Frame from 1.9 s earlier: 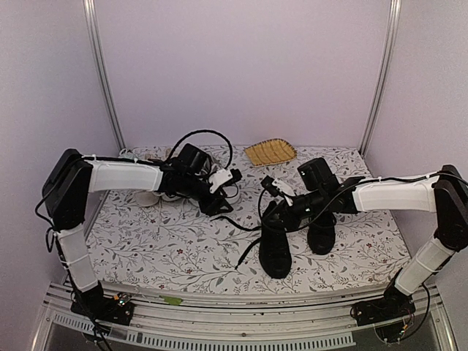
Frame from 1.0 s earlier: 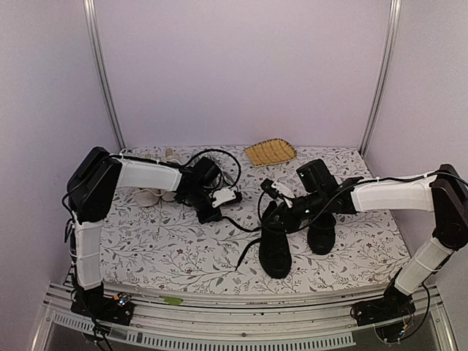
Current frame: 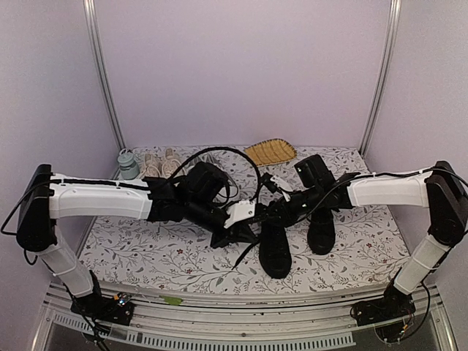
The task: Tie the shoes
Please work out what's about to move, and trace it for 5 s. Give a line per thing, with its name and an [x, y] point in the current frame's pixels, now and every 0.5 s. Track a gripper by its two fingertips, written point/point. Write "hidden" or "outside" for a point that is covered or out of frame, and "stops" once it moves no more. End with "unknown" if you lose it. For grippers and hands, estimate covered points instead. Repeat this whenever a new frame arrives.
black shoelace: [260, 239] [266, 240] [270, 241] [272, 242] [273, 243] [272, 243] [271, 242] [271, 240] stops
robot's left gripper: [254, 240]/[254, 240] [296, 248]/[296, 248] [304, 251]/[304, 251] [316, 244]/[315, 257] [313, 254]/[309, 268] [254, 226]/[254, 242] [263, 225]/[265, 238] [267, 228]/[267, 229] [266, 227]/[266, 228] [267, 225]/[267, 226] [268, 219]/[269, 224]
robot's right gripper: [264, 218]/[264, 218] [268, 215]/[268, 215] [268, 214]/[268, 214] [268, 215]/[268, 215] [268, 217]/[268, 217] [264, 220]/[264, 220] [261, 217]/[261, 217] [260, 218]/[263, 215] [274, 210]/[279, 207] [273, 221]/[276, 220] [273, 221]/[273, 221]

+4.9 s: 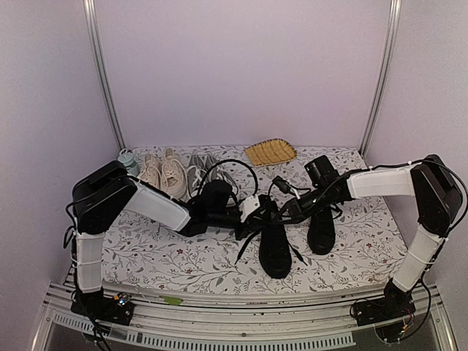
robot's left gripper: [267, 221]/[268, 225] [269, 222]/[269, 223] [269, 223]/[269, 223] [269, 223]/[269, 223] [269, 224]/[269, 224] [268, 224]/[268, 226] [265, 221]/[266, 228] [265, 219]/[266, 237] [269, 221]/[270, 225] [269, 224]/[269, 224] [269, 220]/[269, 220]
robot's right gripper: [274, 222]/[274, 222] [273, 224]/[274, 224] [279, 209]/[280, 209] [273, 221]/[274, 220] [270, 225]/[272, 224] stops

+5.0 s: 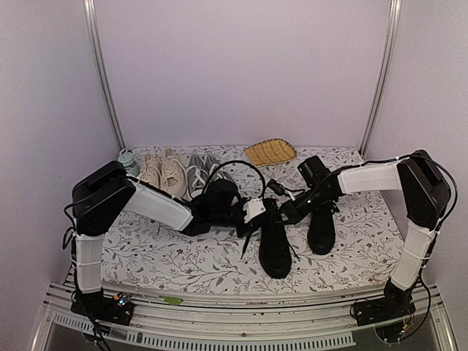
robot's left gripper: [269, 220]/[269, 220] [270, 220]/[270, 220] [263, 213]/[265, 225] [264, 214]/[265, 221] [262, 217]/[262, 217] [259, 219]/[259, 219] [250, 229]/[250, 229] [246, 231]/[246, 231] [242, 237]/[242, 237] [242, 237]/[242, 237] [246, 241]/[246, 242]
robot's right gripper: [272, 224]/[272, 224] [273, 220]/[273, 220] [273, 218]/[273, 218] [273, 219]/[273, 219] [274, 218]/[274, 218] [286, 226]/[286, 226] [293, 234]/[293, 234] [296, 238]/[296, 238] stops

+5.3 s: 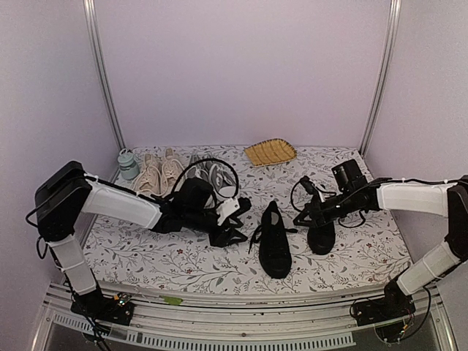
robot's left gripper: [243, 227]/[246, 240] [205, 182]/[213, 190] [249, 233]/[251, 248] [255, 242]/[257, 252] [254, 240]/[257, 251] [255, 238]/[258, 248] [259, 236]/[262, 244] [261, 234]/[261, 234] [250, 224]/[250, 224] stops
robot's right gripper: [295, 222]/[300, 221] [338, 171]/[348, 173] [296, 222]/[304, 221] [287, 231]/[295, 230] [285, 231]/[291, 230] [287, 232]/[291, 232] [287, 233]/[291, 232] [290, 234]/[291, 234] [293, 237]/[293, 237] [294, 241]/[294, 241] [294, 241]/[294, 241]

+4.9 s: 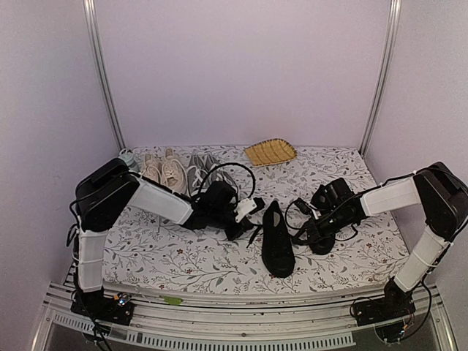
robot's left gripper: [250, 226]/[250, 226] [241, 221]/[245, 233] [265, 239]/[266, 244] [267, 237]/[269, 241] [259, 243]/[259, 243] [254, 248]/[254, 248] [249, 241]/[251, 253] [246, 227]/[251, 240] [249, 230]/[252, 240] [253, 234]/[253, 234] [247, 228]/[247, 228]
robot's right gripper: [294, 241]/[294, 241] [291, 236]/[297, 235] [293, 223]/[301, 221] [295, 224]/[303, 222] [293, 221]/[301, 219] [289, 216]/[297, 216] [283, 218]/[290, 218] [281, 217]/[286, 217] [283, 219]/[284, 219] stops

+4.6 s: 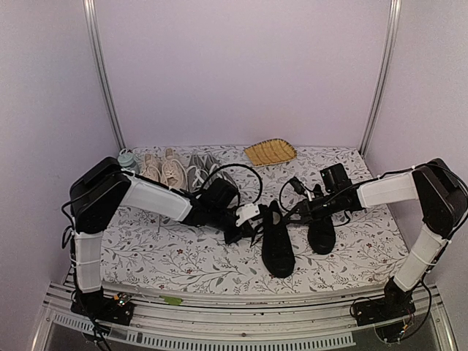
robot's left gripper: [253, 234]/[253, 234] [247, 226]/[247, 226] [255, 222]/[257, 235] [257, 227]/[258, 239] [257, 234]/[257, 246] [257, 237]/[257, 239] [252, 227]/[252, 227] [247, 225]/[247, 225] [248, 224]/[248, 224] [248, 226]/[249, 232] [240, 201]/[246, 220]
robot's right gripper: [284, 220]/[284, 220] [286, 220]/[286, 220] [286, 220]/[286, 220] [286, 220]/[286, 220] [286, 221]/[286, 221] [286, 221]/[286, 221] [289, 224]/[289, 224] [292, 231]/[292, 231] [294, 234]/[294, 234] [290, 229]/[296, 228] [312, 178]/[322, 177]

